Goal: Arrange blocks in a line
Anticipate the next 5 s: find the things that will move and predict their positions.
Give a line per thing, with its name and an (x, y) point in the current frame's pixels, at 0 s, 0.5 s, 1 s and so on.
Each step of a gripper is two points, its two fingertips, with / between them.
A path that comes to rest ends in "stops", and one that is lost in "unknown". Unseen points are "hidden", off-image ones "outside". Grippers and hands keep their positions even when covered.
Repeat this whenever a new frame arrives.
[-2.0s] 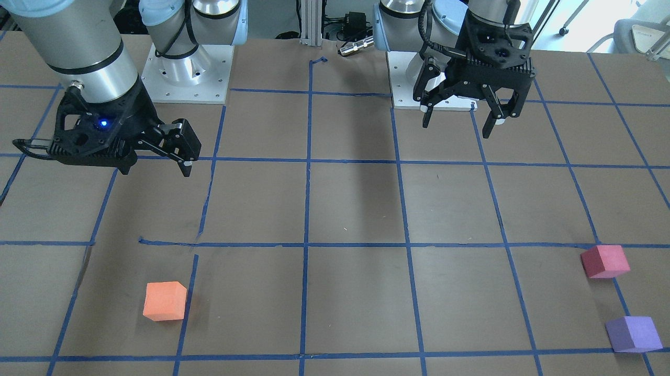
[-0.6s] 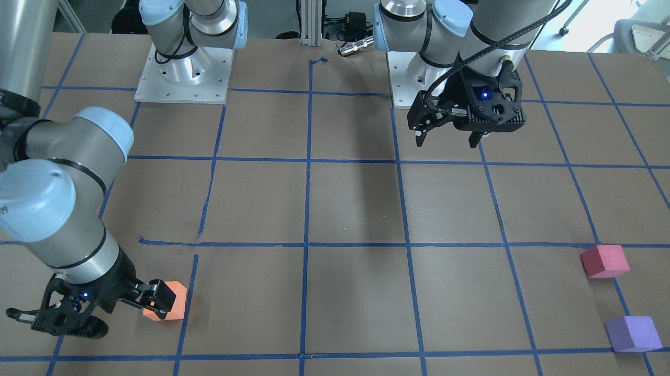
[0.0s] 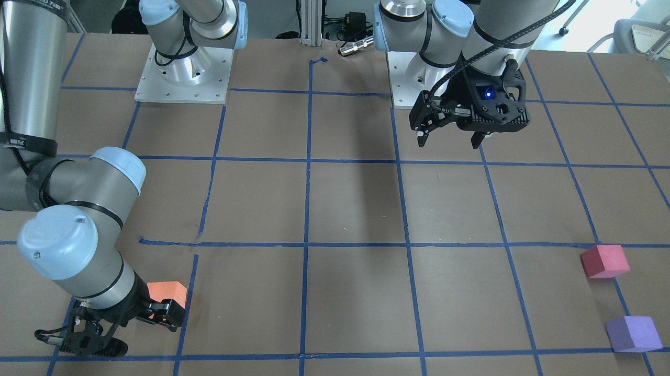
orange block: (165, 301) (166, 303) (166, 305) (178, 306) (235, 308) (284, 307) (304, 297) (314, 291) (315, 288) stops
robot's left gripper: (471, 145)/(422, 144) (469, 147)/(421, 146) (469, 147)/(421, 147) (469, 146)/(421, 146) (469, 146)/(421, 145) (469, 147)/(421, 146) (469, 146)/(421, 146) (466, 145)/(419, 144) (458, 170)/(413, 169) (456, 209)/(410, 209) (450, 228)/(404, 229)
robot's right gripper: (179, 325)/(135, 320) (185, 313)/(141, 311) (185, 298)/(145, 301) (179, 304)/(152, 306) (237, 317)/(208, 319) (301, 299)/(275, 299) (325, 290)/(300, 287) (327, 281)/(303, 281) (327, 280)/(303, 280) (330, 279)/(305, 279) (334, 279)/(293, 279)

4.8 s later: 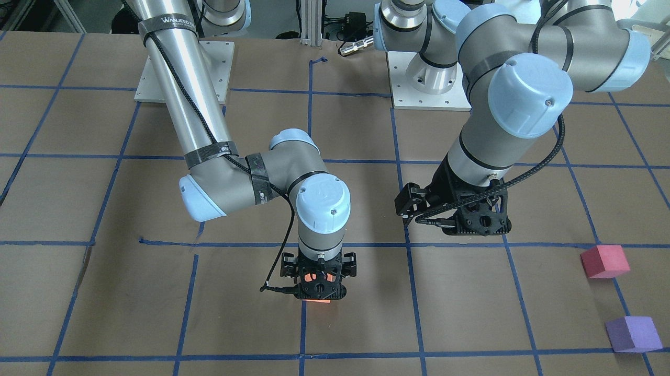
orange block: (317, 283) (317, 283) (317, 283) (317, 283) (317, 283) (317, 283) (317, 283) (340, 286) (413, 291) (547, 301) (655, 307)
robot's left gripper: (453, 219)/(407, 220) (437, 239)/(390, 239) (367, 243)/(322, 242) (336, 261)/(294, 261) (332, 280)/(291, 278) (337, 284)/(296, 282) (337, 285)/(299, 283) (343, 285)/(321, 285) (458, 302)/(436, 303) (602, 305)/(577, 303) outside/(649, 309)
robot's right gripper: (336, 278)/(297, 278) (303, 277)/(258, 276) (196, 254)/(145, 252) (153, 197)/(96, 193) (169, 170)/(111, 168) (201, 172)/(146, 168) stops

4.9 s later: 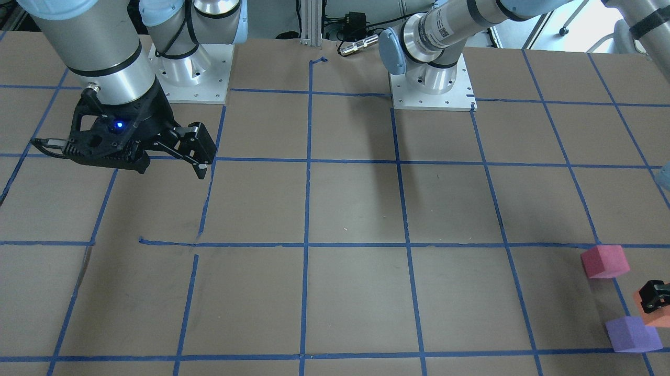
orange block: (656, 309) (650, 297) (644, 289) (639, 290) (635, 290) (631, 292) (627, 294) (622, 296) stops
robot's left gripper: (669, 308)/(643, 307) (669, 297)/(645, 299) (651, 288)/(629, 292) (647, 290)/(625, 293) (639, 291)/(617, 293) (630, 293)/(609, 294) (627, 294)/(606, 296) (624, 299)/(603, 300) stops

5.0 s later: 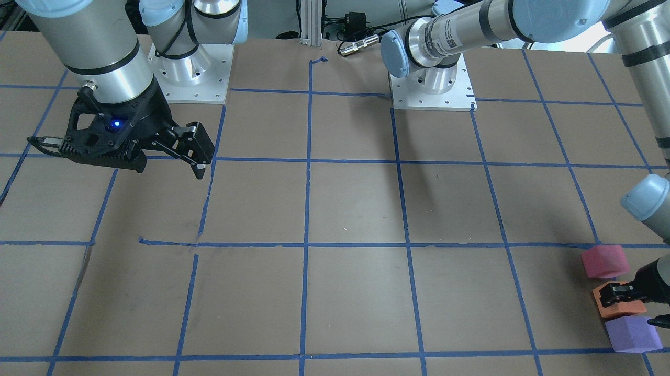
robot's left gripper: (624, 302)/(604, 302) (627, 308)/(606, 309) (639, 307)/(601, 308) (642, 301)/(603, 302) (667, 286)/(625, 288) (664, 252)/(619, 252) (600, 220)/(553, 222) (530, 183)/(482, 189) (466, 161)/(415, 165) (449, 152)/(399, 156) (476, 100)/(426, 108)
robot's right gripper: (199, 174)/(146, 168) (199, 174)/(146, 168) (199, 174)/(146, 168) (200, 174)/(146, 168) (200, 174)/(146, 168) (200, 174)/(146, 168) (200, 174)/(146, 168) (200, 174)/(146, 168) (200, 174)/(145, 168) (195, 174)/(140, 168) (180, 167)/(124, 159)

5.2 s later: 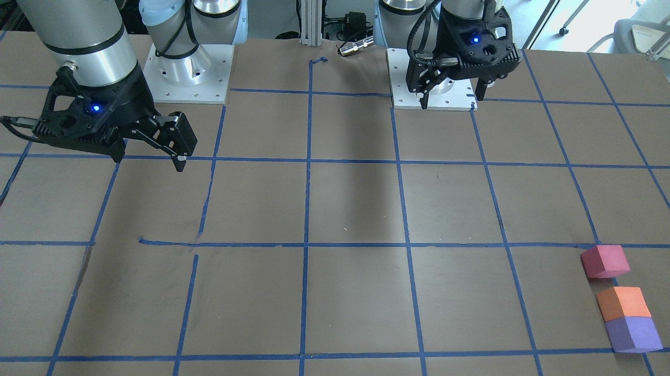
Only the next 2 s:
robot's left gripper: (490, 118)/(438, 124) (481, 173)/(429, 174) (481, 194)/(430, 198) (478, 201)/(427, 204) (481, 203)/(430, 206)

